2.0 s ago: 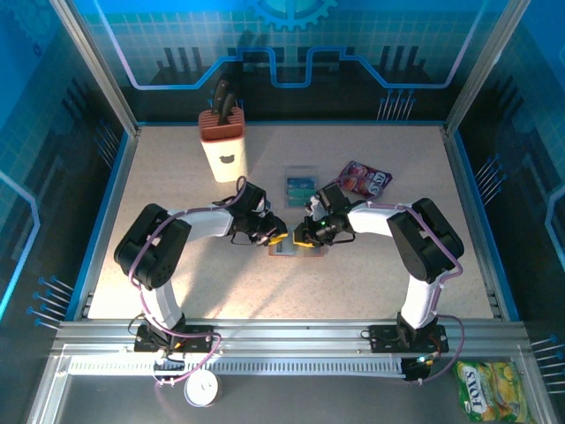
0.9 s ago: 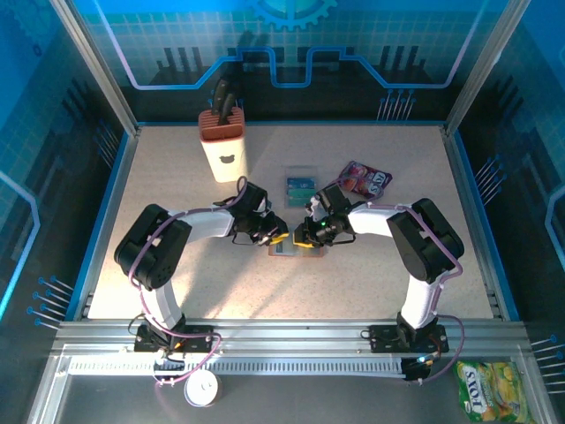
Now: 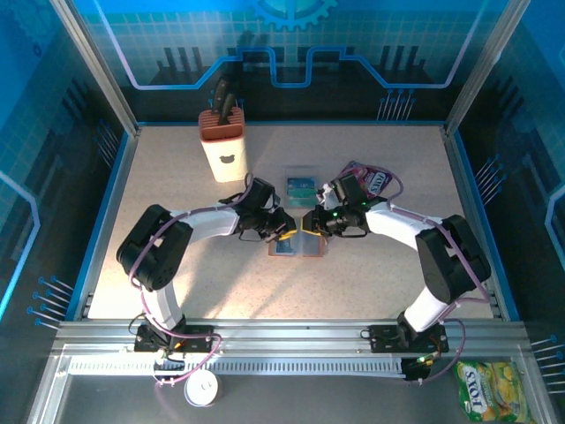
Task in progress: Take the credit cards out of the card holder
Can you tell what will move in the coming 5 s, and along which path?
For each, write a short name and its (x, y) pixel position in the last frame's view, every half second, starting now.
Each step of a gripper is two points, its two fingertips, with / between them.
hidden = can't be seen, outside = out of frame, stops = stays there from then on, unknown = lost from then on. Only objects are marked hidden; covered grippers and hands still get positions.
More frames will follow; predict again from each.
robot's left gripper: (292, 234)/(296, 231) (305, 231)/(310, 227) (307, 228)/(313, 224) (292, 228)/(298, 223) (270, 233)/(276, 229) (274, 236)/(276, 233) (277, 236)/(278, 235) stops
robot's right gripper: (302, 228)/(306, 230) (313, 228)/(317, 230) (313, 228)/(318, 230) (303, 229)/(307, 231) (283, 230)/(288, 232) (285, 234)/(290, 235) (287, 234)/(293, 236) (288, 237)/(294, 239) stops

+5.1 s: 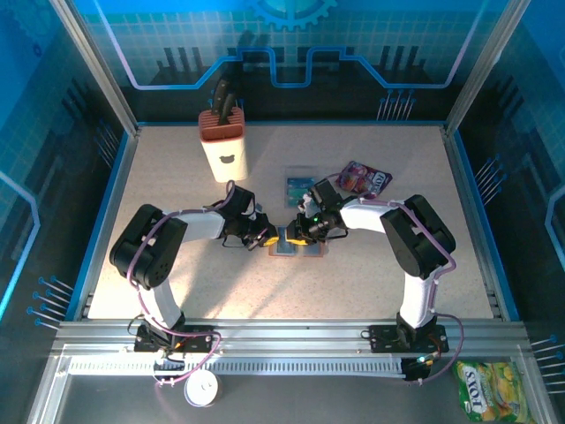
robot's right gripper: (287, 239)/(292, 241) (292, 239)/(298, 241) (294, 239)/(300, 241) (292, 239)/(299, 240) (291, 239)/(297, 241) (291, 240)/(297, 241) (290, 240)/(297, 241) (295, 235)/(301, 236) (297, 237)/(304, 239) (296, 240)/(302, 242) (295, 240)/(301, 242)

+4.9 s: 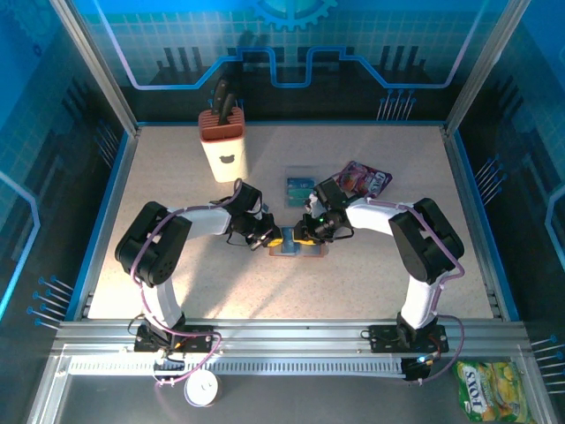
blue credit card: (290, 240) (290, 240) (290, 240) (295, 240) (301, 238) (305, 232) (308, 217) (309, 197) (305, 181) stops
robot's left gripper: (281, 241)/(281, 241) (281, 241)/(281, 241) (281, 241)/(281, 241) (281, 241)/(281, 241) (281, 241)/(281, 241) (281, 238)/(281, 238) (275, 232)/(275, 232) (272, 231)/(272, 231) (273, 224)/(273, 224) stops
robot's right gripper: (295, 240)/(301, 241) (295, 241)/(300, 243) (296, 241)/(299, 242) (300, 240)/(302, 241) (307, 239)/(308, 239) (310, 232)/(311, 232) (313, 218)/(313, 218) (312, 194)/(312, 194) (309, 173)/(309, 173) stops

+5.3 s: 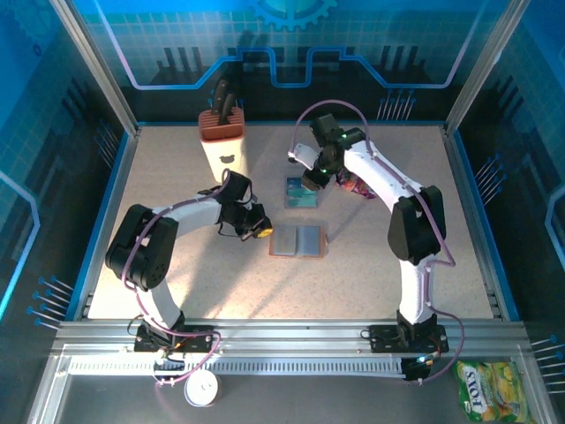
robot's left gripper: (270, 231)/(271, 231) (271, 239)/(271, 239) (275, 244)/(276, 244) (274, 243)/(274, 243) (273, 245)/(273, 245) (273, 246)/(273, 246) (273, 246)/(273, 246) (273, 246)/(273, 246) (273, 246)/(273, 246) (272, 247)/(272, 247) (276, 241)/(279, 239)
robot's right gripper: (307, 185)/(310, 179) (307, 197)/(310, 195) (309, 211)/(312, 210) (299, 224)/(304, 224) (290, 236)/(296, 237) (287, 240)/(294, 241) (284, 239)/(290, 241) (285, 240)/(292, 241) (290, 241)/(297, 242) stops

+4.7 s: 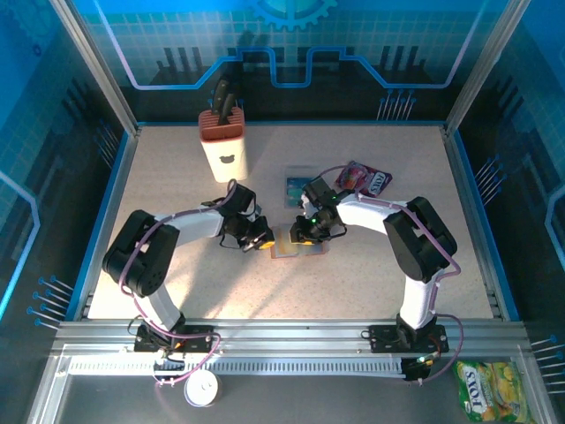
robot's left gripper: (272, 244)/(273, 243) (278, 240)/(283, 236) (282, 242)/(285, 240) (286, 235)/(289, 233) (299, 231)/(301, 229) (311, 233)/(313, 231) (315, 240)/(320, 237) (305, 231)/(312, 226) (299, 226)/(307, 220) (308, 223)/(318, 216) (302, 223)/(311, 216)
robot's right gripper: (294, 242)/(301, 242) (294, 241)/(301, 242) (294, 241)/(301, 243) (294, 234)/(302, 235) (306, 225)/(313, 226) (316, 227)/(323, 229) (319, 226)/(326, 228) (318, 226)/(325, 228) (311, 219)/(318, 222) (319, 217)/(327, 220) (314, 217)/(322, 219)

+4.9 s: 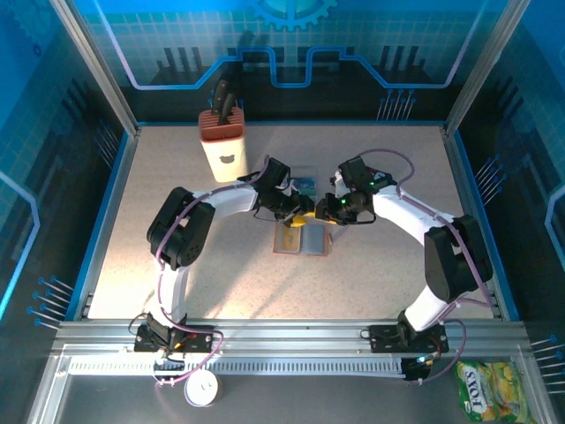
robot's left gripper: (305, 222)/(314, 215) (283, 233)/(290, 227) (280, 238)/(286, 234) (280, 241)/(283, 238) (279, 241)/(282, 239) (279, 241)/(281, 239) (279, 241)/(281, 239) (278, 239)/(280, 237) (286, 237)/(287, 237) stops
robot's right gripper: (317, 217)/(324, 220) (301, 220)/(308, 222) (295, 226)/(302, 228) (293, 230)/(300, 232) (295, 237)/(301, 239) stops

